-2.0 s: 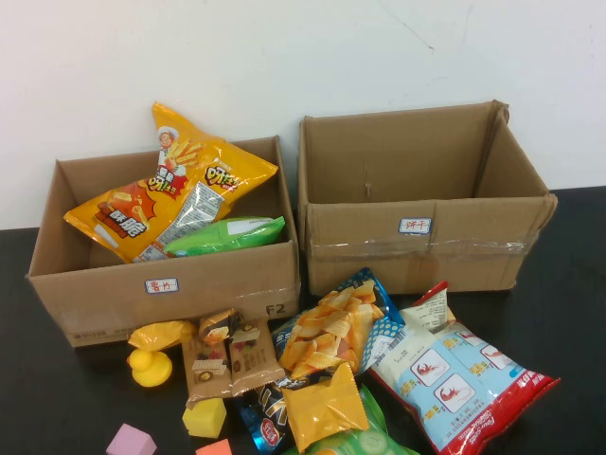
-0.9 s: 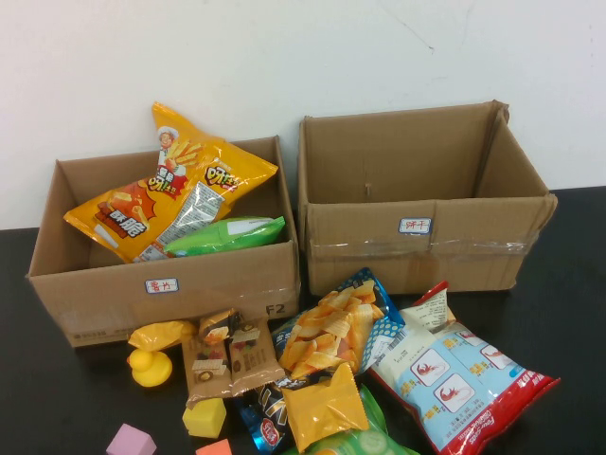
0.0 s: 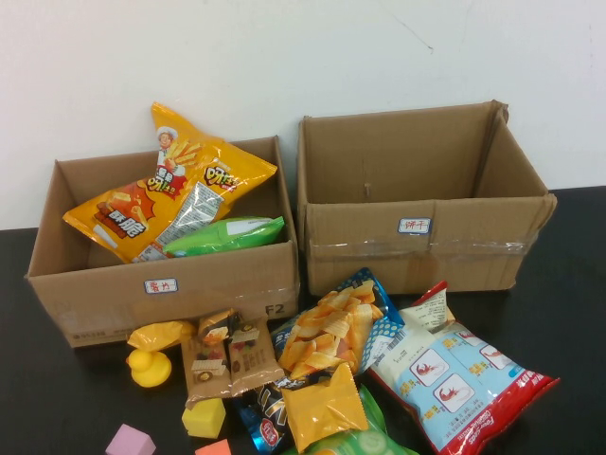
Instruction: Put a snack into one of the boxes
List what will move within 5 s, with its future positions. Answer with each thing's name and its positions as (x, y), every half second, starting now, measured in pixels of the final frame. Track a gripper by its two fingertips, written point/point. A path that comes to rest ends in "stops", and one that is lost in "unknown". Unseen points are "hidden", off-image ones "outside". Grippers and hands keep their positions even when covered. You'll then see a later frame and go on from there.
red, blue and cream shrimp snack bag: (453, 373) (453, 373) (453, 373) (453, 373) (453, 373) (453, 375) (460, 332) (478, 223) (295, 55) (191, 102) (184, 168)
square yellow snack packet: (325, 409) (325, 409) (325, 409) (325, 409) (325, 409) (325, 409) (329, 404) (339, 394) (353, 389) stops
robot's right gripper: outside outside outside outside (500, 348)/(544, 309) (443, 359)/(479, 328) (445, 362)/(460, 349) (494, 207)/(513, 193) (312, 29)/(337, 15) (199, 90)/(219, 77) (172, 184)/(201, 169)

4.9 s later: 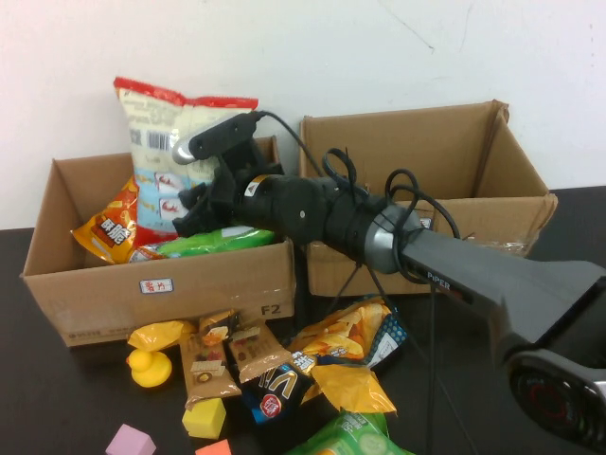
red, blue and cream shrimp snack bag: (187, 166) (172, 177) (142, 183) (125, 196) (111, 212) (106, 218) stops
orange potato stick bag: (172, 204) (172, 202) (176, 197) (178, 195) stops
robot's right gripper: (177, 168)/(200, 157) (162, 176)/(207, 144) (225, 67)/(237, 58) (426, 91)/(426, 91) outside outside outside outside outside stops

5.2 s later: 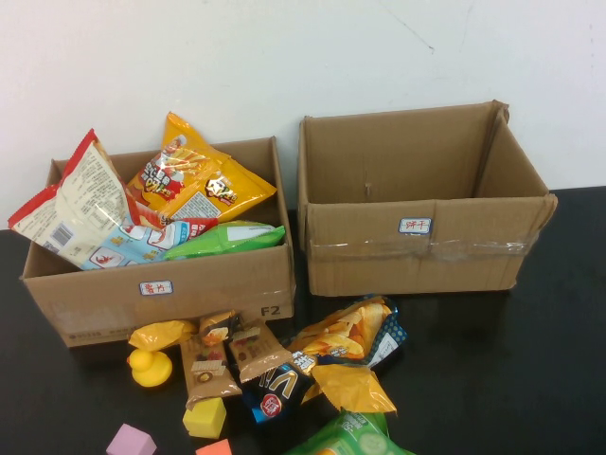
robot's left gripper: outside outside outside outside outside (71, 349)/(72, 349) (147, 318)/(173, 373) (165, 309)/(186, 359) (179, 327)/(194, 374) (180, 317)/(195, 361) (179, 315)/(193, 355)

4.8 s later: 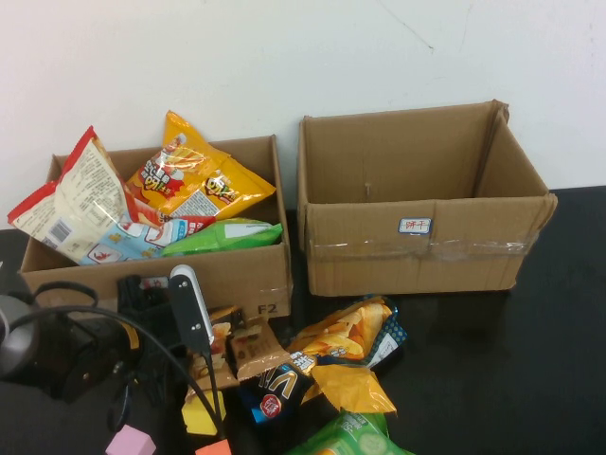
small yellow snack packet: hidden hidden (263, 221) (294, 219) (333, 216) (371, 213) (379, 212) stops
robot's left gripper: (178, 314)/(193, 356) (183, 336)/(187, 347) (224, 263)/(234, 272) (378, 91)/(392, 97) (364, 131)/(414, 150) (338, 60)/(338, 60) (221, 194)/(222, 194) (16, 293)/(16, 293) outside outside outside

